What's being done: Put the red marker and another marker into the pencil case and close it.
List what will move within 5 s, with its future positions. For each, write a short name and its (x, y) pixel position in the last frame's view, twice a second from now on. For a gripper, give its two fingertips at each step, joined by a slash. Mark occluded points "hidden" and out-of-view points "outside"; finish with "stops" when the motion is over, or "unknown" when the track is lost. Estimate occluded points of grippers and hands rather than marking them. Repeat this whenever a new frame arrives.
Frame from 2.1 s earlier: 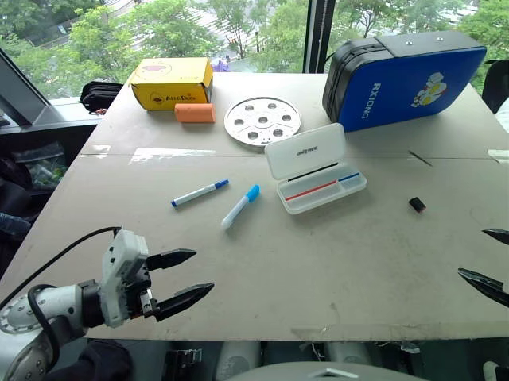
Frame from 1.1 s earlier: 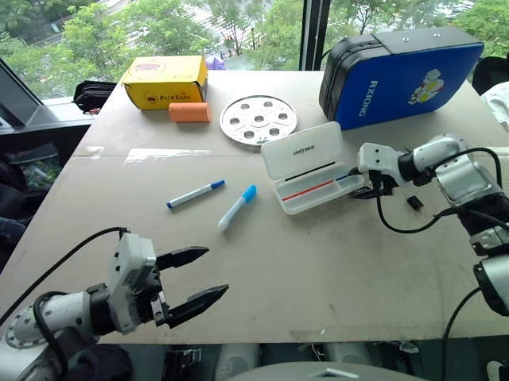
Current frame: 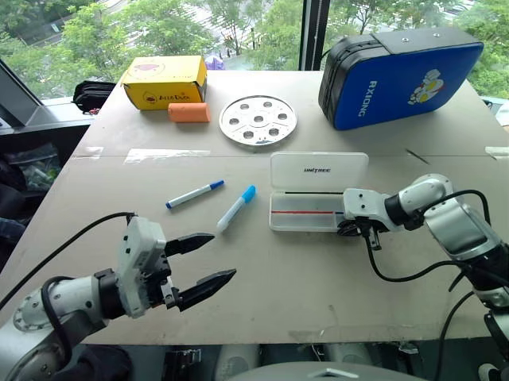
white plastic pencil case: (318, 192) (318, 189) (316, 185) (315, 183) (317, 183) (318, 185) (316, 195) (311, 204) stops
left gripper: (215, 236)/(236, 270) (207, 222)/(228, 252) (196, 197)/(216, 219) (204, 195)/(218, 218) (212, 215)/(220, 248) (218, 221)/(224, 258) (220, 223)/(229, 260) (220, 224)/(230, 260) (223, 224)/(232, 260) (225, 223)/(235, 260) (223, 220)/(234, 254)
right gripper: (338, 226)/(336, 233) (339, 215)/(336, 240) (350, 205)/(339, 241) (353, 199)/(341, 234) (349, 203)/(341, 230) (339, 220)/(336, 229) (336, 233)/(334, 240) (338, 241)/(337, 248) (339, 238)/(338, 246) (336, 231)/(337, 248) (338, 218)/(337, 250)

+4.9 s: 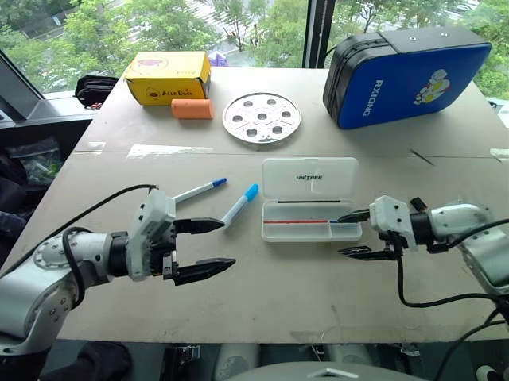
white marker with dark blue cap: (197, 192) (200, 191) (203, 190) (234, 193) (287, 199) (308, 208) (314, 212) (312, 210) stops
marker with light blue cap: (239, 206) (241, 206) (243, 206) (243, 206) (243, 206) (243, 206) (247, 205) (242, 204) (257, 207) (292, 219) (300, 231)
small black eraser: (418, 205) hidden hidden hidden (422, 208) stops
left gripper: (225, 224)/(236, 260) (216, 205)/(225, 230) (206, 186)/(214, 199) (234, 188)/(239, 194) (286, 195)/(291, 202) (302, 190)/(308, 213) (252, 196)/(269, 211) (241, 200)/(250, 207) (256, 205)/(261, 213) (289, 214)/(294, 226) (299, 222)/(302, 239)
right gripper: (336, 221)/(337, 251) (346, 209)/(338, 248) (355, 197)/(339, 244) (372, 201)/(350, 247) (389, 212)/(365, 255) (395, 218)/(367, 259) (386, 213)/(361, 256) (383, 211)/(361, 255) (388, 216)/(365, 259) (405, 228)/(379, 272) (415, 233)/(386, 277)

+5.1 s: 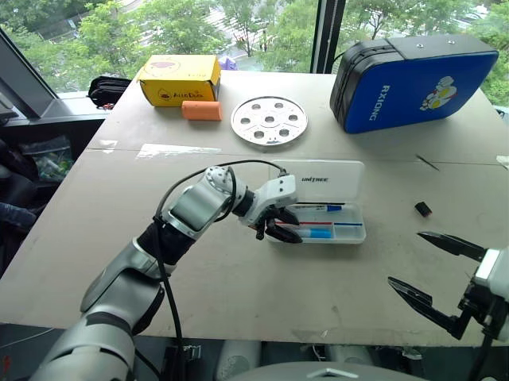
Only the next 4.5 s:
white plastic pencil case: (316, 202) (316, 202) (316, 202) (316, 202) (313, 201) (313, 201) (312, 201) (309, 203) (310, 216) (312, 226)
small black eraser: (423, 210) (423, 210) (423, 210) (422, 210) (356, 218) (347, 231) (343, 230) (339, 229) hidden hidden
left gripper: (300, 223)/(302, 241) (293, 216)/(295, 251) (283, 210)/(286, 259) (279, 214)/(288, 265) (269, 228)/(273, 278) (265, 228)/(272, 277) (261, 227)/(271, 275) (249, 229)/(262, 276) (239, 228)/(255, 270) (224, 234)/(242, 271)
right gripper: (417, 233)/(387, 278) (415, 221)/(395, 250) (413, 206)/(405, 216) (416, 204)/(412, 210) (348, 212)/(347, 223) (344, 216)/(343, 230) (359, 189)/(357, 196) (353, 153)/(351, 158) (350, 188)/(348, 196) (375, 226)/(369, 246)

